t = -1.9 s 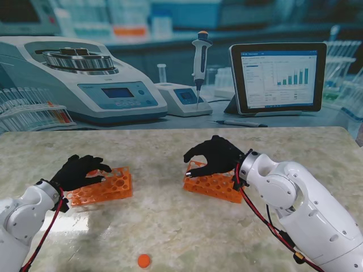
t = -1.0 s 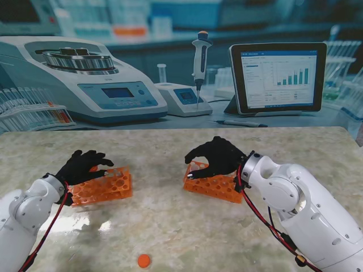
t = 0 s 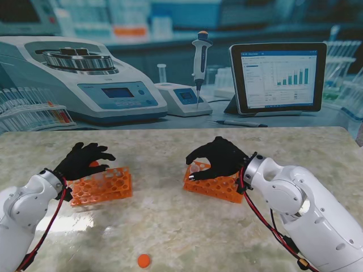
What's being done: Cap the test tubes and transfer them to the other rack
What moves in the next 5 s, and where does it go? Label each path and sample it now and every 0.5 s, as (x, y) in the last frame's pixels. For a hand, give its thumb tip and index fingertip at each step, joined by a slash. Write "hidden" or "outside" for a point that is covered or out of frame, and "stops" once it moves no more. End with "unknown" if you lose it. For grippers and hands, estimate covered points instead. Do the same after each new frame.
left robot hand: (108, 168)/(115, 159) (117, 164)/(124, 155) (135, 165)/(142, 155) (155, 166)/(161, 156) (165, 167)/(171, 155) (166, 169)/(172, 158) stops
right robot hand: (189, 178)/(188, 163) (195, 177)/(194, 162) (203, 180)/(202, 164) (208, 182)/(207, 166) (209, 184)/(209, 168) (205, 184)/(206, 165) (200, 181)/(201, 163) (195, 181)/(196, 162) (190, 182)/(190, 163) (186, 180)/(186, 166) (184, 178)/(185, 167)

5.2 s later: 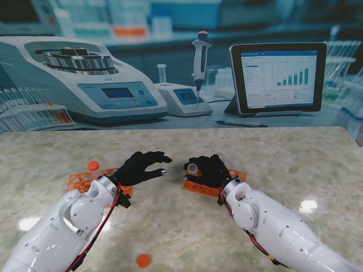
clear test tube: (193, 175) (196, 173) (195, 171) (196, 168) (199, 165) (200, 167) (202, 168) (203, 170) (205, 172) (207, 179) (210, 185)
right robot hand: (184, 178)/(184, 168) (186, 175)/(186, 166) (185, 173)/(185, 164) (185, 170)/(185, 161) (185, 169)/(186, 159) (185, 171)/(187, 163) (186, 172)/(189, 165) (187, 173)/(190, 165) (188, 176)/(192, 166) (191, 184)/(195, 172) (193, 192)/(198, 179)

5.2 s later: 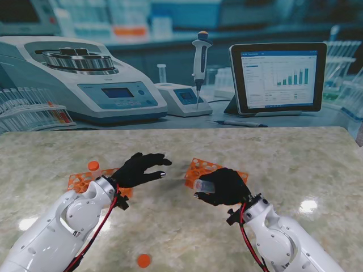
clear test tube: (211, 188) (212, 192) (214, 194) (216, 193) (218, 195) (219, 199) (221, 203) (223, 207) (226, 210) stops
orange screw cap: (144, 261) (144, 261) (144, 261) (144, 261) (144, 261) (144, 261) (144, 261) (144, 261) (143, 260) (145, 254) (148, 245)
left robot hand: (165, 175)/(171, 164) (163, 184)/(168, 175) (163, 199)/(168, 188) (162, 217)/(169, 204) (158, 232)/(167, 216) (155, 245)/(166, 226) (153, 255)/(165, 235) (149, 265)/(164, 243) (148, 270)/(163, 248) (146, 263)/(160, 247) (147, 252)/(158, 242)
right robot hand: (195, 196)/(199, 181) (195, 200)/(200, 185) (196, 200)/(202, 186) (199, 199)/(205, 185) (200, 201)/(206, 187) (200, 204)/(206, 190) (202, 209)/(208, 194) (203, 212)/(209, 198) (206, 215)/(213, 200) stops

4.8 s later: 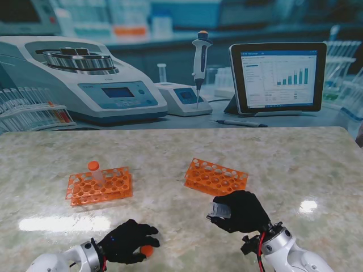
orange screw cap: (146, 250) (150, 238) (152, 229) (154, 222) (153, 218) stops
left robot hand: (145, 258)/(158, 245) (149, 244)/(159, 238) (153, 235)/(162, 230) (155, 229)/(163, 223) (155, 225)/(162, 219) (153, 224)/(161, 220) (153, 223)/(160, 219) (153, 223)/(160, 219) (151, 222)/(157, 220) stops

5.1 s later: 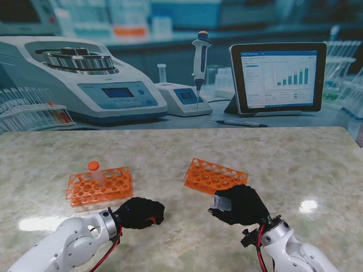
clear test tube: (229, 205) (229, 205) (228, 205) (227, 205) (227, 205) (226, 205) (226, 205) (224, 205) (219, 203) (217, 201) (213, 198)
orange screw cap: (151, 219) (154, 216) (158, 212) (161, 208) (165, 203) (170, 199) (175, 194) (180, 190) (181, 187) stops
left robot hand: (153, 224)/(158, 223) (155, 221)/(161, 219) (159, 217)/(165, 215) (163, 213)/(168, 211) (167, 209)/(172, 207) (172, 204)/(177, 201) (177, 200)/(181, 196) (182, 196)/(186, 192) (183, 193)/(188, 189) stops
right robot hand: (208, 210)/(215, 195) (208, 210)/(214, 195) (207, 210)/(214, 195) (207, 211)/(213, 195) (206, 211)/(213, 196) (206, 212)/(212, 196) (205, 212)/(212, 196) (204, 212)/(210, 196) (200, 211)/(206, 195) (197, 209)/(203, 193) (195, 205)/(200, 189)

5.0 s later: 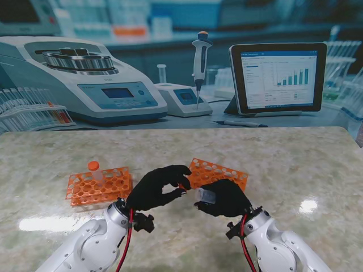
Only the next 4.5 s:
clear test tube: (213, 198) (213, 194) (213, 190) (213, 188) (213, 186) (213, 185) (213, 185) (214, 184) stops
orange screw cap: (183, 187) (183, 190) (183, 193) (185, 195) (186, 196) (186, 197) (186, 198) (183, 198) (182, 200) (183, 202)
left robot hand: (185, 193)/(189, 188) (185, 197)/(188, 192) (185, 201)/(188, 197) (185, 205)/(189, 201) (185, 207)/(189, 203) (185, 207)/(189, 203) (185, 209)/(188, 205) (183, 209)/(186, 204) (182, 211)/(185, 207) (182, 214)/(185, 210)
right robot hand: (195, 205)/(200, 189) (195, 201)/(201, 186) (196, 197)/(201, 183) (197, 195)/(202, 180) (197, 194)/(202, 179) (197, 192)/(202, 178) (197, 192)/(202, 177) (198, 192)/(203, 177) (199, 191)/(204, 176) (200, 189)/(204, 174)

